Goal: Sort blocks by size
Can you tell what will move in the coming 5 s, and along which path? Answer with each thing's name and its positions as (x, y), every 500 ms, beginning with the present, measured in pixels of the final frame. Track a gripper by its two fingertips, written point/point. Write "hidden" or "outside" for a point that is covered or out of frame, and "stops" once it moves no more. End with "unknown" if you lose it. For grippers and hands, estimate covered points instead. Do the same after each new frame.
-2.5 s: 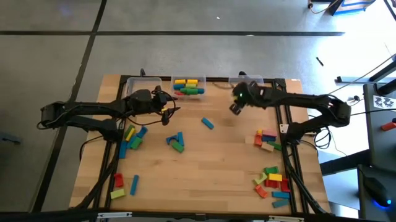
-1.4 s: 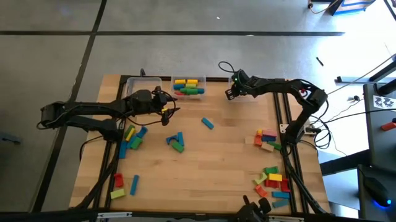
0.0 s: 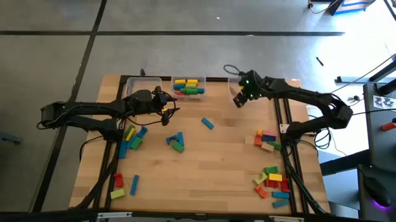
robot's right gripper: (237, 98)/(242, 94) (240, 127)/(244, 120) (252, 141)/(254, 134) (257, 146)/(260, 140) (258, 146)/(260, 141) (255, 143)/(255, 142) (247, 128)/(247, 127) (245, 100)/(246, 99) (240, 91)/(241, 91) (236, 95)/(237, 95) (235, 97)/(238, 95)

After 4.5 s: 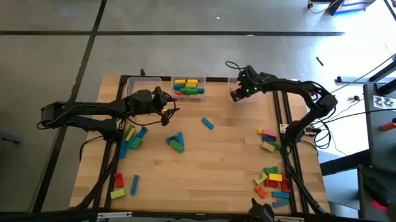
robot's right gripper: (236, 95)/(237, 95) (235, 97)/(238, 95) (238, 96)/(243, 93) (251, 119)/(256, 114) (260, 142)/(265, 136) (266, 150)/(270, 143) (264, 151)/(268, 145) (265, 150)/(267, 146) (256, 146)/(258, 141) (247, 125)/(250, 121) (247, 97)/(251, 95)

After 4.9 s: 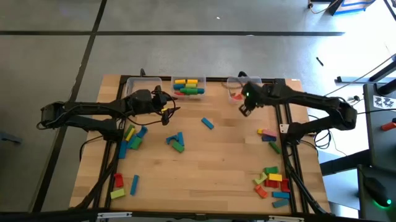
robot's left gripper: (178, 99)/(180, 108) (178, 99)/(180, 108) (178, 99)/(180, 108) (178, 99)/(180, 108) (178, 99)/(180, 108) (178, 99)/(180, 107) (178, 99)/(180, 107) (176, 103)/(178, 111) (173, 124)/(173, 132) (172, 129)/(172, 138) (172, 129)/(173, 137)
robot's right gripper: (247, 103)/(251, 99) (250, 87)/(254, 85) (251, 91)/(255, 89) (251, 93)/(255, 91) (251, 92)/(257, 89) (228, 86)/(235, 81) (203, 108)/(208, 100) (185, 136)/(188, 127) (178, 152)/(179, 143) stops

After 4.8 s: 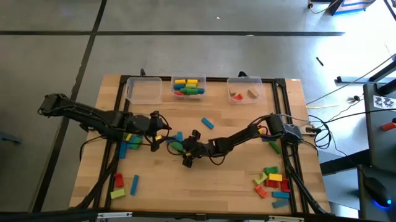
green arch block: (177, 146) (177, 144) (182, 137) (201, 121) (233, 97) hidden hidden hidden hidden hidden (248, 95)
robot's right gripper: (178, 150)/(181, 143) (179, 148)/(181, 144) (181, 139)/(184, 134) (200, 124)/(203, 119) (232, 101)/(237, 97) (244, 93)/(249, 90) (250, 91)/(255, 89) (248, 91)/(252, 89) (249, 93)/(254, 91) (247, 94)/(254, 92) (228, 101)/(234, 95)

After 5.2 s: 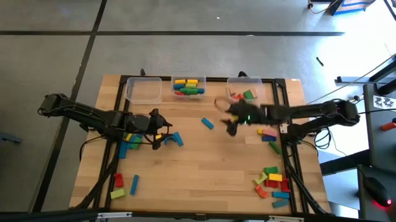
blue arch block: (170, 139) (170, 139) (170, 139) hidden (186, 131) (189, 128) (191, 127) (191, 129) (191, 130) (191, 128) (194, 123)
robot's left gripper: (173, 126)/(174, 134) (172, 126)/(173, 134) (168, 134)/(170, 141) (170, 137)/(171, 139) (188, 132)/(188, 133) (194, 124)/(194, 126) (196, 125)/(196, 127) (196, 126)/(196, 128) (196, 125)/(195, 131) (190, 123)/(189, 131) (183, 120)/(183, 127)
robot's right gripper: (221, 120)/(225, 112) (220, 141)/(222, 132) (218, 142)/(220, 133) (216, 141)/(219, 131) (204, 140)/(206, 129) (198, 128)/(199, 118) (189, 130)/(190, 121) (189, 129)/(189, 124) (189, 129)/(189, 125) (189, 126)/(190, 122) (190, 122)/(191, 118)

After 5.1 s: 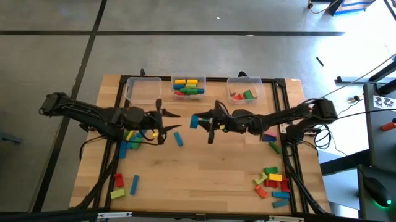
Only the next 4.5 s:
blue arch block: (194, 121) (225, 91) (240, 81) hidden hidden hidden (244, 85) stops
robot's right gripper: (193, 118)/(194, 115) (230, 87)/(233, 84) (244, 83)/(247, 81) (245, 86)/(248, 85) (244, 87)/(248, 84) (243, 90)/(250, 85) (240, 129)/(245, 123) (249, 163)/(251, 155) (258, 177)/(258, 168) (263, 183)/(262, 174)

